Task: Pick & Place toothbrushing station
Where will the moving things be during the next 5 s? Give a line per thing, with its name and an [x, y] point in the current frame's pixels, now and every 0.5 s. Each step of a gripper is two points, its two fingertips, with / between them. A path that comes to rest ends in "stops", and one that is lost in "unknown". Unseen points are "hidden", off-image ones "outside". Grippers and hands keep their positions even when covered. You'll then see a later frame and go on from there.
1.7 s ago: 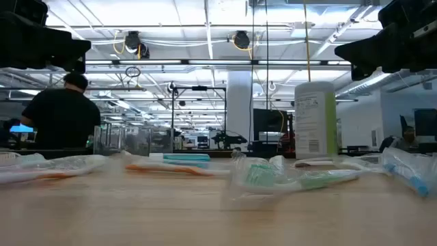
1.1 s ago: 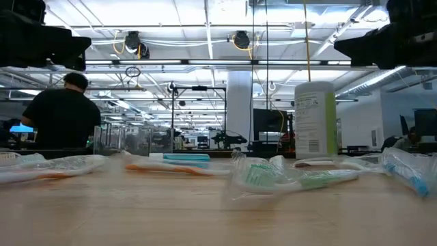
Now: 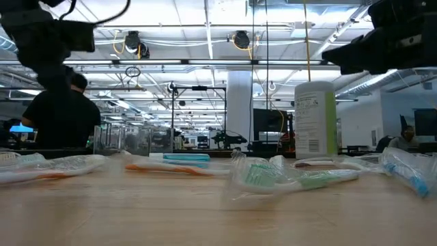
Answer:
wrapped red and white toothbrush: [5, 159] [5, 159] [5, 159] [6, 159] [8, 159] [5, 159] [5, 159] [17, 137] [85, 83] [103, 70] [132, 67]
robot's left gripper: [68, 105]/[65, 97] outside outside outside outside outside outside [22, 143]/[21, 143] [120, 51]/[121, 51] [117, 46]/[118, 46] [158, 38]/[159, 38]
robot's right gripper: [322, 55]/[321, 55] [320, 37]/[320, 37] [320, 35]/[320, 35] [320, 35]/[320, 35] [320, 35]/[320, 35] [320, 35]/[320, 35] [320, 34]/[320, 34] [297, 45]/[297, 45] [250, 92]/[250, 92] stops

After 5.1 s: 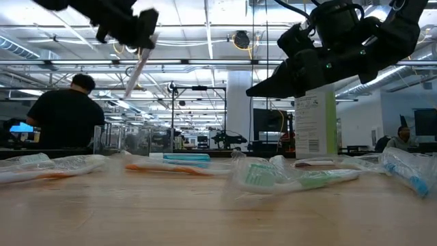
wrapped red and white toothbrush: [139, 66] [121, 101] [121, 113] [121, 125] stops
small blue mouthwash bottle: [180, 161] [180, 161] [180, 161] [180, 161] [180, 161] [180, 161] [180, 161] [180, 161] [180, 161] [180, 161] [190, 140]
robot's left gripper: [152, 48]/[152, 48] [130, 76]/[131, 75] [121, 96]/[125, 95] [124, 89]/[132, 88] [139, 70]/[145, 69] [120, 101]/[122, 94] [119, 128]/[120, 123] [160, 135]/[161, 134] [162, 145]/[163, 143] [158, 161]/[158, 162] [171, 135]/[170, 136]

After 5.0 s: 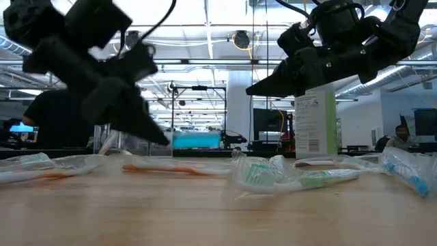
small blue mouthwash bottle: [190, 140] [168, 128] [145, 116] [135, 113] [136, 122] [132, 128] [132, 134] [134, 137] stops
robot's left gripper: [171, 135]/[170, 136] [167, 63]/[163, 65] [138, 87]/[132, 90] [131, 102]/[123, 104] [139, 109]/[129, 110] [135, 114]/[126, 115] [136, 127]/[127, 128] [139, 126]/[128, 128] [143, 118]/[127, 122] [154, 86]/[141, 91] [137, 43]/[138, 46]

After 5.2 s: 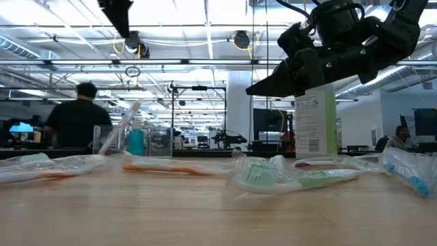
wrapped white toothbrush: [272, 164] [272, 164] [272, 164] [272, 164] [272, 164] [270, 164] [261, 163] [261, 163] [259, 163] [254, 163] [204, 105]
robot's left gripper: [125, 40]/[127, 40] [129, 77]/[135, 75] [147, 92]/[152, 89] [148, 94]/[152, 92] [154, 88]/[156, 87] [161, 79]/[164, 81] [162, 78]/[166, 80] [162, 79]/[166, 80] [161, 79]/[166, 80] [161, 82]/[165, 83] [137, 45]/[144, 46]
robot's right gripper: [247, 91]/[247, 91] [249, 96]/[249, 96] [252, 108]/[253, 110] [256, 107]/[256, 113] [275, 128]/[281, 143] [274, 151]/[283, 165] [267, 160]/[267, 160] [258, 144]/[264, 158] [248, 152]/[258, 162] [236, 164]/[236, 165] [196, 68]/[196, 68]

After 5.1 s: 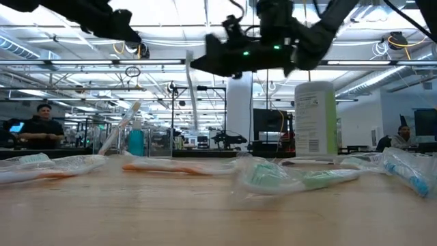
wrapped white toothbrush: [192, 90] [171, 96] [171, 100] [167, 120] [167, 120] [152, 121] stops
wrapped pale teal toothbrush: [20, 162] [20, 162] [20, 162] [20, 162] [20, 162] [20, 162] [19, 162] [20, 160] [31, 148] [98, 77] [105, 69]
robot's left gripper: [133, 38]/[141, 39] [130, 36]/[138, 36] [129, 41]/[137, 40] [129, 42]/[137, 41] [124, 70]/[130, 69] [65, 117]/[68, 108] [9, 150]/[10, 141] outside [43, 145]/[43, 145] [125, 53]/[125, 53] [110, 50]/[111, 50]
robot's right gripper: [191, 63]/[191, 63] [177, 74]/[177, 74] [175, 69]/[175, 69] [170, 100]/[170, 100] [168, 107]/[171, 107] [178, 105]/[182, 105] stops

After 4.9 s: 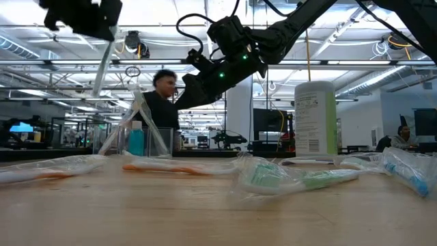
wrapped pale teal toothbrush: [104, 64] [109, 91] [111, 120] [113, 121] [116, 123] stops
wrapped purple and white toothbrush: [326, 161] [326, 161] [326, 161] [326, 161] [326, 161] [326, 161] [326, 161] [326, 161] [326, 161] [312, 149] [241, 86]
robot's left gripper: [113, 42]/[114, 41] [115, 69]/[115, 69] [119, 99]/[121, 99] [121, 108]/[123, 108] [118, 112]/[126, 114] [119, 88]/[128, 90] [131, 78]/[139, 79] [133, 76]/[140, 77] [133, 76]/[140, 78] [133, 76]/[140, 78] [135, 72]/[143, 74]
robot's right gripper: [176, 106]/[181, 106] [174, 101]/[179, 101] [175, 102]/[180, 102] [178, 108]/[182, 108] [179, 114]/[184, 113] [204, 139]/[210, 135] [266, 126]/[270, 123] [355, 129]/[357, 125] [387, 165]/[385, 159] [383, 166]/[382, 164] [276, 108]/[275, 108]

